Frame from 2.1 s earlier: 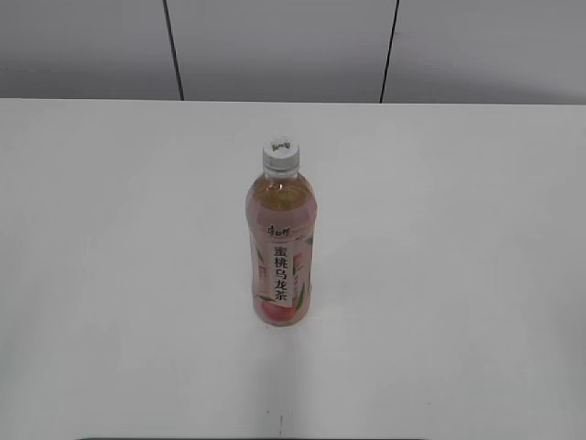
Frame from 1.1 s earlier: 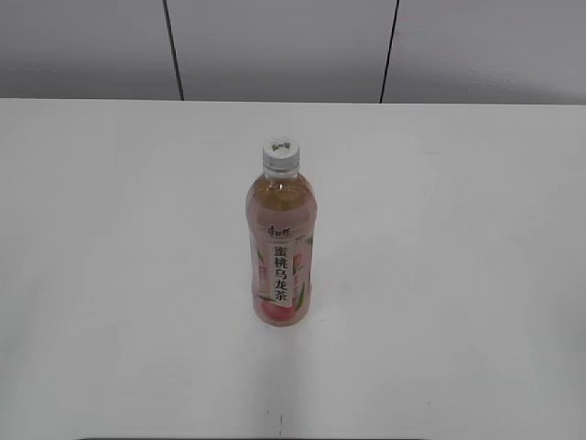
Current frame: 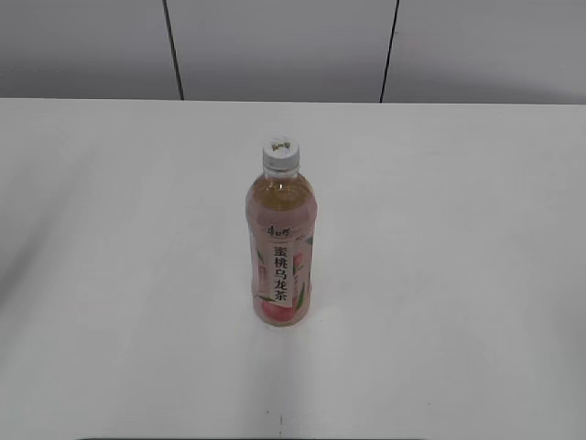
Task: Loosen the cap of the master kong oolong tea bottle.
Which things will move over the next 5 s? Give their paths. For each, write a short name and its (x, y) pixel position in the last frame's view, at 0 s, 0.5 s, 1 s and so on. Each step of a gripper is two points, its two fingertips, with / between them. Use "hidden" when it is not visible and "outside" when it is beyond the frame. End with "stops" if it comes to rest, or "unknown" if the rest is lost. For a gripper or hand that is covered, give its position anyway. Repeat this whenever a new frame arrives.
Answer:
robot's left gripper: outside outside/(26, 49) (91, 121)/(126, 132) (157, 162)/(189, 187) (204, 196)/(228, 233) (225, 199)/(251, 236) (254, 187)/(280, 224) (295, 196)/(319, 233) (296, 186)/(322, 221) (299, 187)/(324, 223) (303, 193)/(322, 221)

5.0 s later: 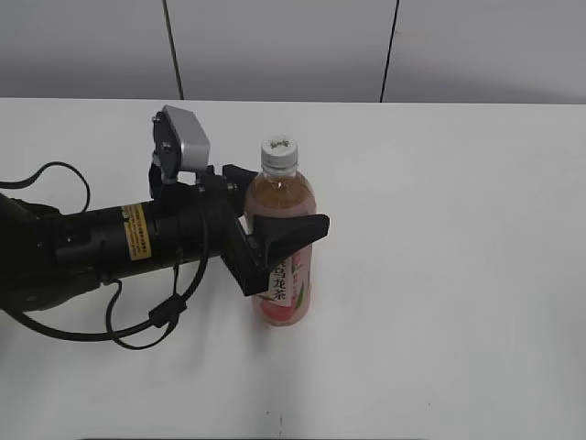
robot's right gripper: outside outside outside outside outside (531, 68)/(559, 54) (349, 51)/(382, 46) (262, 80)/(301, 77) (257, 136)/(296, 127) (256, 149)/(295, 140) (260, 153)/(293, 145)

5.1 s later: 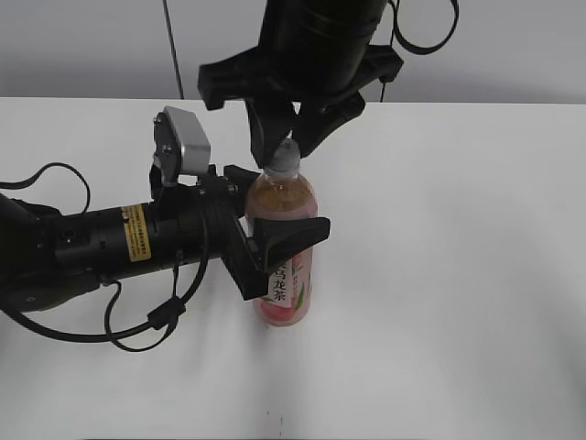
robot's right gripper: (262, 158)/(295, 149) (267, 165)/(294, 156) (276, 171)/(286, 148) (289, 171)/(274, 145) (294, 165)/(264, 148) (294, 164)/(262, 149) (291, 184)/(243, 139) (238, 134)/(257, 86) (235, 119)/(288, 98) (250, 141)/(300, 124) (252, 160)/(296, 144)

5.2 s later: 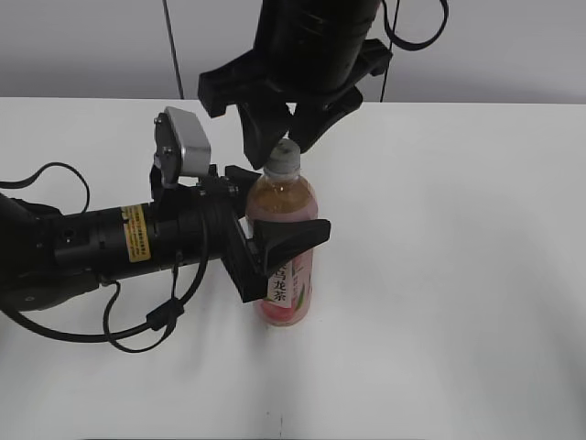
white bottle cap: (282, 155) (282, 155) (282, 154) (281, 153) (280, 151) (279, 149) (279, 149) (281, 147) (299, 118) (358, 85) (413, 150)
robot's right gripper: (258, 158)/(294, 144) (266, 159)/(286, 143) (273, 164)/(276, 140) (284, 167)/(267, 143) (291, 163)/(261, 147) (293, 159)/(261, 150) (294, 155)/(262, 152) (297, 150)/(265, 148) (300, 120)/(268, 117) (360, 97)/(343, 74) (435, 138)/(450, 124)

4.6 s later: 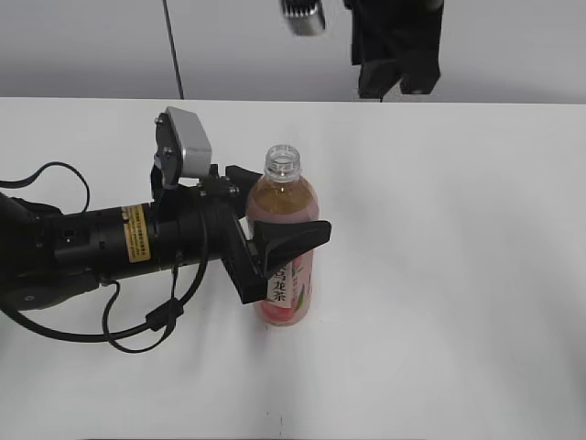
white bottle cap: (379, 80) (421, 167) (464, 254) (487, 303) stops
robot's left gripper: (308, 198)/(325, 229) (308, 198)/(325, 229) (308, 198)/(325, 229) (308, 198)/(325, 229) (308, 198)/(325, 229) (308, 199)/(325, 230) (308, 197)/(329, 238) (307, 191)/(328, 231) (304, 186)/(327, 224) stops
robot's right gripper: (373, 93)/(365, 68) (458, 178)/(474, 166) (479, 307)/(497, 297) (476, 302)/(521, 285) outside outside outside outside outside outside outside

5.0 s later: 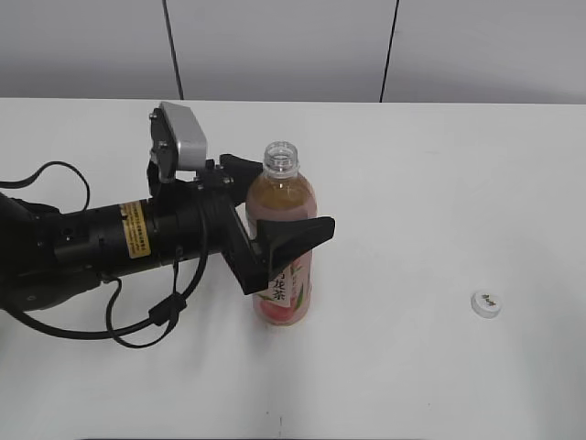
robot's left gripper: (302, 183)/(327, 221) (301, 173)/(326, 211) (298, 145)/(325, 183) (286, 74)/(318, 113) (272, 45)/(307, 82) (254, 14)/(289, 61) outside outside outside outside outside

